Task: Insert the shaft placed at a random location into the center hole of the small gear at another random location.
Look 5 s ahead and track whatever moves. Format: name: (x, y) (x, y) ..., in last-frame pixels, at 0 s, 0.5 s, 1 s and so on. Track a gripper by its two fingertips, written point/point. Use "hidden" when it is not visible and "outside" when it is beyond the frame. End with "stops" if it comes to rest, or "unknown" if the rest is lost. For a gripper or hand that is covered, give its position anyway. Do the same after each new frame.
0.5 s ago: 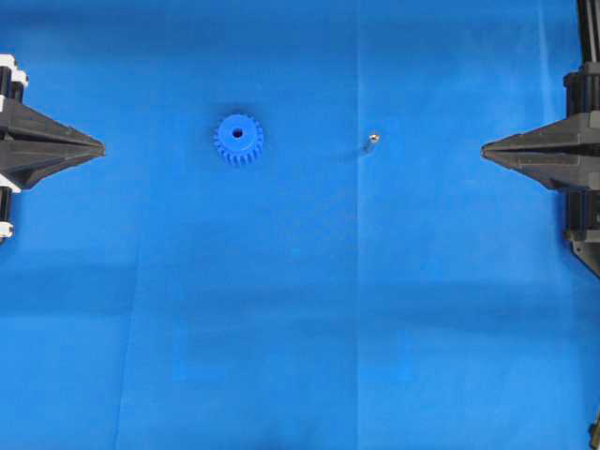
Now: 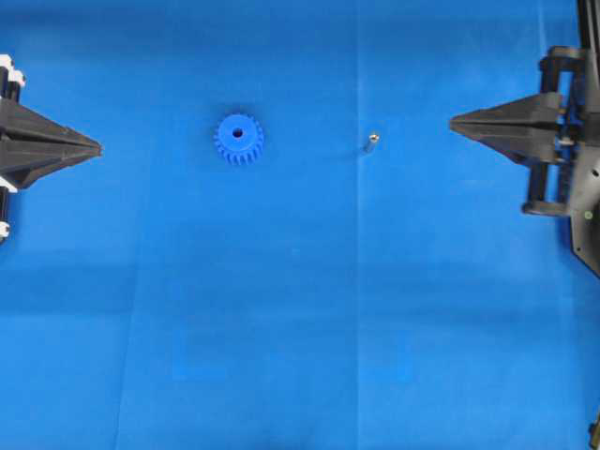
small metal shaft: (372, 142) (372, 142) (372, 142) (372, 142) (372, 141) (364, 128) (311, 124) (278, 121) (257, 118) (236, 116) (231, 110)
robot's right gripper: (455, 130)/(455, 130) (387, 155)/(399, 105) (364, 163)/(377, 126) (368, 148)/(373, 135) (372, 142)/(373, 137) (378, 129)/(379, 124) (324, 124)/(326, 119) (241, 116)/(243, 111) (227, 116)/(229, 111) (230, 117)/(232, 113) (229, 112)/(231, 107)

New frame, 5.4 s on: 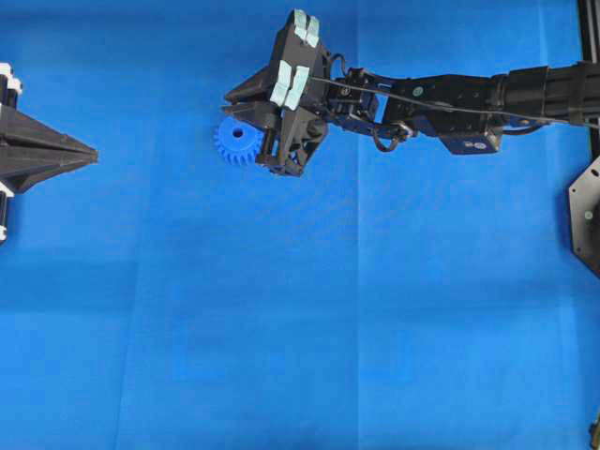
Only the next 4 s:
small metal shaft: (231, 107) (228, 106) (226, 105) (226, 110) (231, 120) (236, 131) (236, 131) hidden hidden
robot's right gripper: (227, 107)/(229, 103) (225, 119)/(227, 115) (221, 107)/(223, 103) (223, 111)/(225, 106) (227, 124)/(229, 119) (230, 131)/(232, 127) (229, 135)/(234, 123) (219, 140)/(238, 93) (219, 129)/(239, 77)

